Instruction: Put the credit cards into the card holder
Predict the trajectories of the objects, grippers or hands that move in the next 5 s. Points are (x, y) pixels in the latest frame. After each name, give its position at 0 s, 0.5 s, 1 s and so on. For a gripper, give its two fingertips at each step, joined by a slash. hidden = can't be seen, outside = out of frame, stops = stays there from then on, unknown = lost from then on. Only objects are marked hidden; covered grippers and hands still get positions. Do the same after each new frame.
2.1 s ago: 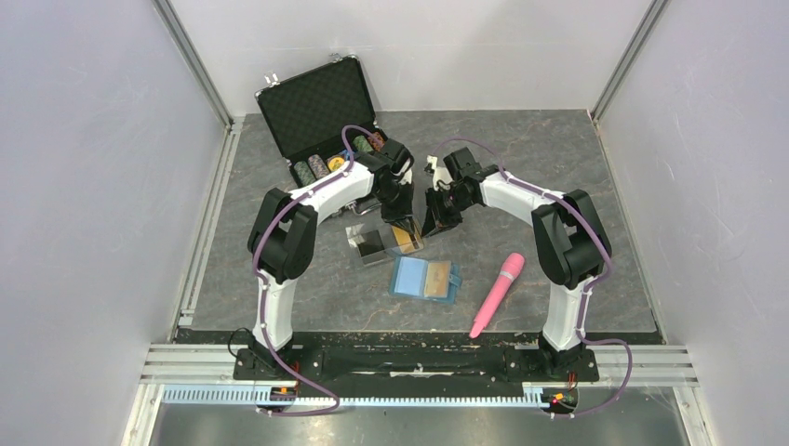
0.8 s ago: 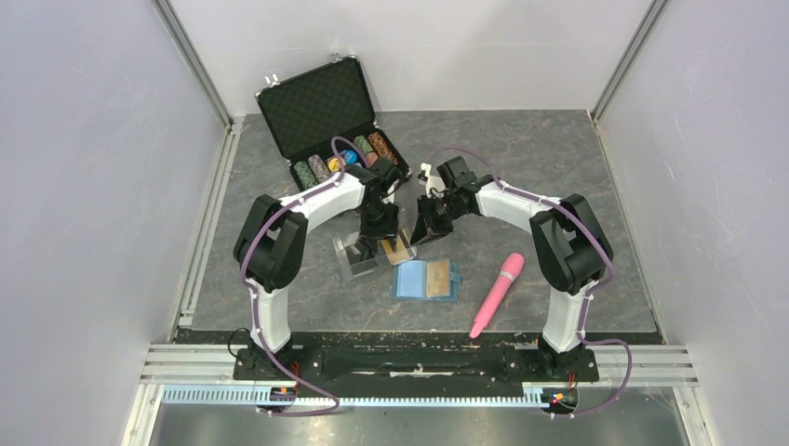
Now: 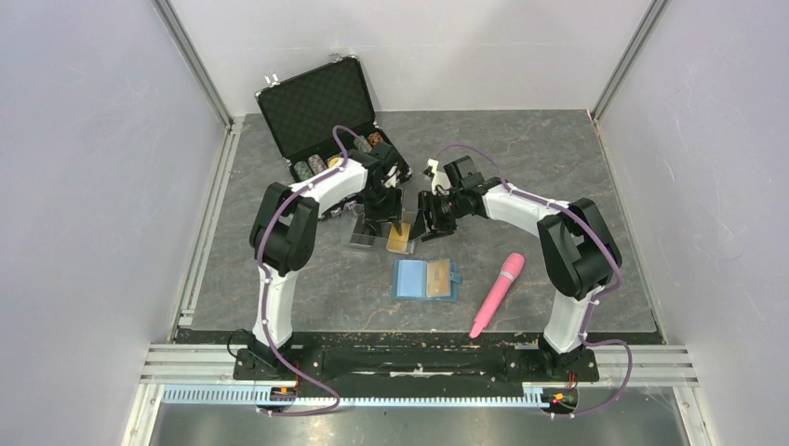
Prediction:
robot's left gripper: (382, 234)/(399, 233) (401, 236)/(405, 235) (390, 236)/(400, 235) (399, 243)/(401, 243) (397, 243)/(402, 243) (399, 242)/(399, 242) (398, 244)/(403, 245) (399, 245)/(399, 245) (400, 243)/(400, 243) (406, 240)/(411, 241) (412, 238)/(412, 238)
robot's right gripper: (410, 238)/(420, 239) (417, 246)/(418, 246) stops

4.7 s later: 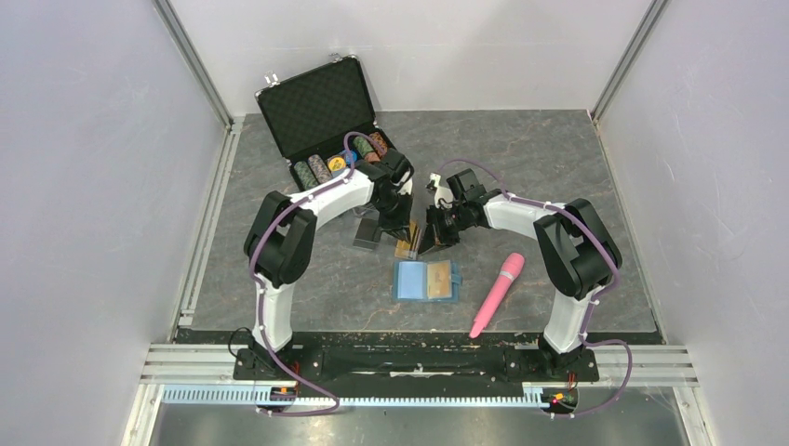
gold credit card: (408, 239) (408, 227) (413, 221) (419, 226) (426, 235) (440, 256) (444, 260) (445, 261) (456, 263) (458, 276) (451, 277)
blue card holder: (425, 280) (425, 280) (425, 280) (425, 280) (425, 280) (426, 280) (433, 281) (436, 281) (445, 284) stops
robot's left gripper: (410, 242)/(410, 242) (409, 229)/(409, 229) (413, 226)/(413, 226) (419, 226)/(421, 226) (401, 249)/(408, 247) (393, 276)/(393, 276) (416, 241)/(416, 241) (401, 275)/(404, 275) (413, 303)/(415, 303) stops
robot's right gripper: (419, 252)/(419, 252) (414, 244)/(427, 244) (424, 225)/(431, 226) (425, 221)/(425, 221) (432, 238)/(432, 238) (443, 255)/(443, 255) (446, 260)/(446, 260) (447, 261)/(447, 261) (459, 261)/(459, 261) (459, 276)/(459, 276) (454, 279)/(454, 279)

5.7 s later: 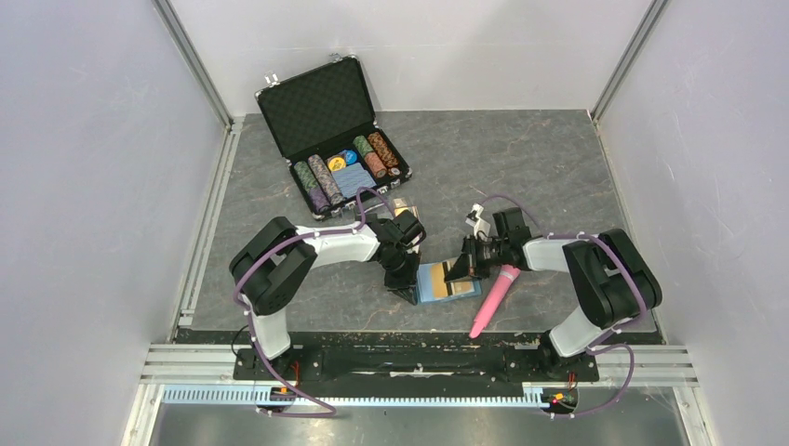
robot's left gripper: (416, 302)/(416, 302) (416, 302)/(416, 302) (416, 302)/(416, 302) (416, 298)/(416, 298) (410, 282)/(418, 281) (423, 270)/(432, 268) (424, 278)/(433, 275) (423, 273)/(433, 270) (427, 275)/(435, 272) (437, 273)/(437, 273) (427, 272)/(427, 272)

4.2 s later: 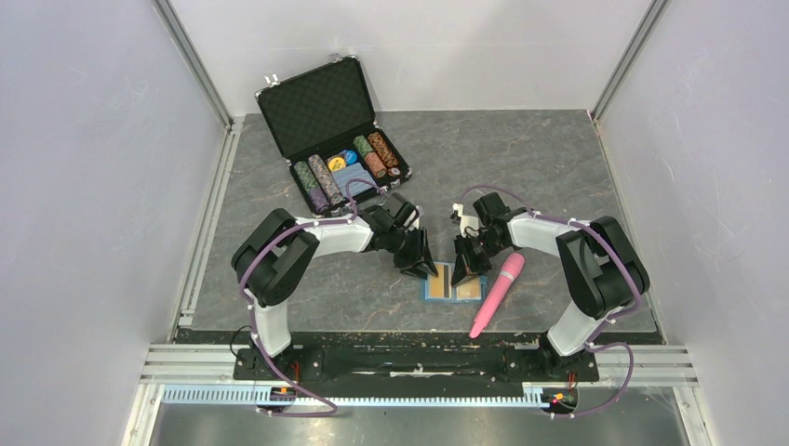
gold credit card: (439, 280) (442, 278) (450, 283) (459, 288) hidden hidden hidden hidden hidden hidden hidden
robot's left gripper: (428, 277)/(437, 274) (439, 271)/(439, 271) (424, 270)/(426, 269) (449, 279)/(455, 278) (456, 276)/(468, 273) (463, 275)/(475, 271) (400, 212)/(410, 203) (356, 216)/(370, 209) (355, 231)/(363, 230) stops
robot's right gripper: (452, 284)/(452, 284) (450, 282)/(450, 282) (448, 257)/(448, 257) (460, 252)/(460, 252) (458, 246)/(460, 246) (457, 239)/(463, 239) (416, 198)/(423, 198) (380, 215)/(388, 214) (378, 224)/(388, 224) (371, 225)/(379, 224) (373, 228)/(375, 228)

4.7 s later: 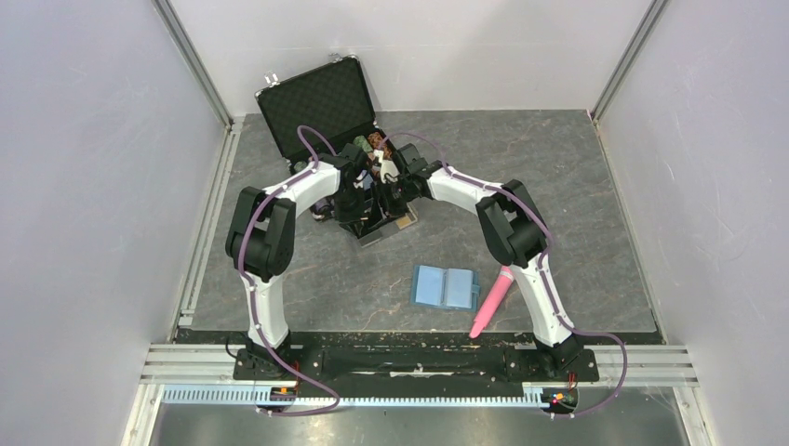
black credit card: (366, 225) (365, 226) (363, 226) (361, 227) (361, 231) (364, 235) (366, 238) (367, 240) (369, 241) stops
clear card tray with card stacks: (383, 222) (383, 223) (383, 223) (382, 224) (384, 228) (388, 232) (391, 235) (393, 237) stops
robot's left gripper: (356, 233)/(359, 232) (356, 231)/(362, 230) (338, 222)/(350, 219) (347, 233)/(347, 233) (351, 233)/(351, 233) (353, 238)/(353, 238) (356, 240)/(356, 240) (357, 242)/(357, 242) stops
robot's right gripper: (370, 227)/(377, 226) (373, 229)/(373, 229) (372, 230)/(374, 229) (374, 234)/(377, 233) (371, 240)/(372, 239) (375, 244)/(375, 244) (377, 249)/(377, 248) (377, 249)/(377, 249) (375, 249)/(377, 248) (377, 249)/(382, 248) (381, 246)/(389, 243)

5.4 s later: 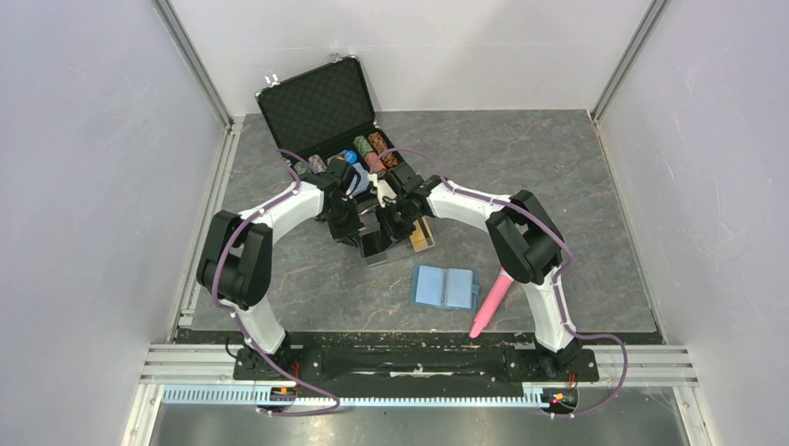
black credit card: (374, 243) (372, 243) (371, 241) (370, 241) (371, 240) (372, 238) (376, 225) (395, 217) (438, 249) (451, 274) (454, 283)
clear card tray with card stacks: (396, 240) (395, 240) (394, 240) (392, 241) (393, 241) (393, 241) (384, 243) (375, 245) stops
robot's left gripper: (361, 245)/(361, 245) (360, 246)/(360, 246) (360, 246)/(360, 246) (358, 246)/(358, 246) (358, 247)/(358, 247) (360, 247)/(360, 247) (351, 248)/(351, 248) (326, 242)/(344, 236) (364, 255)/(381, 252) (397, 276)/(404, 276) (405, 284)/(408, 284)
robot's right gripper: (383, 249)/(384, 248) (382, 247)/(382, 247) (381, 248)/(381, 248) (376, 248)/(377, 248) (372, 247)/(372, 247) (368, 251)/(368, 251) (372, 238)/(372, 238) (398, 221)/(398, 221) (441, 257)/(441, 257) (452, 280)/(452, 280) (454, 289)/(454, 289)

